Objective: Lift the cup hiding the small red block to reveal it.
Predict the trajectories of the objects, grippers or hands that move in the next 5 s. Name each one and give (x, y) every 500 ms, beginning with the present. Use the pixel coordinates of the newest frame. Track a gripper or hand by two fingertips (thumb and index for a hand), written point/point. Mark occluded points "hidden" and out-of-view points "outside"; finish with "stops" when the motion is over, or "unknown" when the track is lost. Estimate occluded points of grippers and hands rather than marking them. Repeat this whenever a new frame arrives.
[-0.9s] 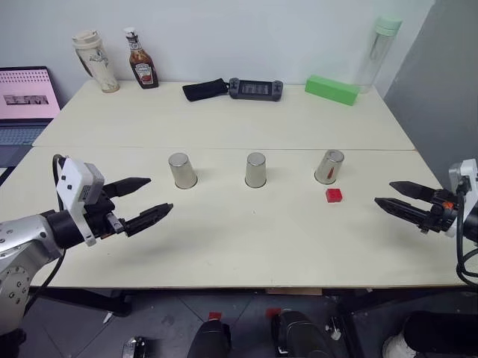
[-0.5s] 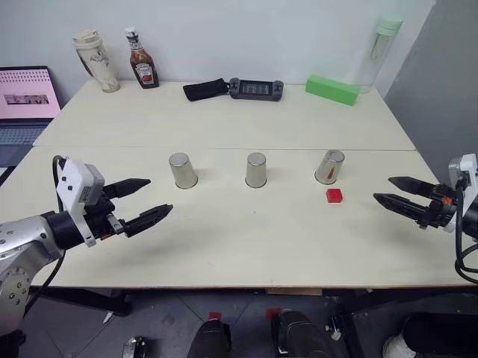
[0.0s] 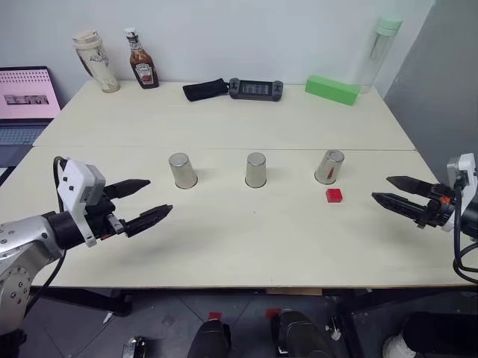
steel cup: (329, 167) (329, 167) (329, 166) (335, 166) (333, 168) (291, 162) (266, 170) stops
steel cup: (255, 170) (255, 170) (255, 170) (255, 170) (255, 170) (305, 177) (330, 175) stops
left gripper: (151, 181)/(173, 207) (153, 182)/(175, 207) (154, 184)/(176, 208) (154, 186)/(176, 210) (154, 184)/(176, 209) (154, 184)/(176, 209) (158, 184)/(180, 209) (194, 179)/(218, 199) (228, 165)/(255, 180) (243, 159)/(269, 173) (254, 159)/(278, 169)
right gripper: (386, 178)/(371, 194) (383, 177)/(369, 193) (382, 175)/(367, 190) (381, 172)/(365, 186) (380, 173)/(365, 187) (380, 174)/(365, 189) (376, 175)/(360, 191) (337, 164)/(320, 183) (313, 156)/(295, 177) (309, 158)/(291, 179) (310, 159)/(292, 180)
hand on the left: outside outside outside (350, 167)/(326, 166) (345, 170)/(323, 171) (301, 166)/(280, 165) (282, 176)/(246, 165) outside outside outside outside
hand on the right: outside outside outside outside (263, 145)/(243, 148) (310, 162)/(296, 170) (332, 163)/(314, 170) outside outside outside outside

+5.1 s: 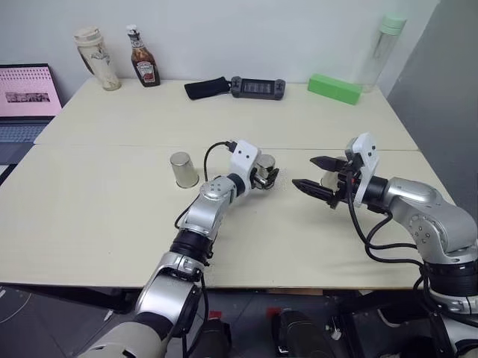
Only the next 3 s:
steel cup: (264, 172) (266, 171) (246, 163) (230, 175) (230, 184) stops
left gripper: (256, 159)/(279, 169) (260, 157)/(280, 166) (238, 150)/(261, 158) (219, 160)/(244, 169) (220, 168)/(245, 178) (209, 165)/(236, 182) (187, 162)/(209, 186)

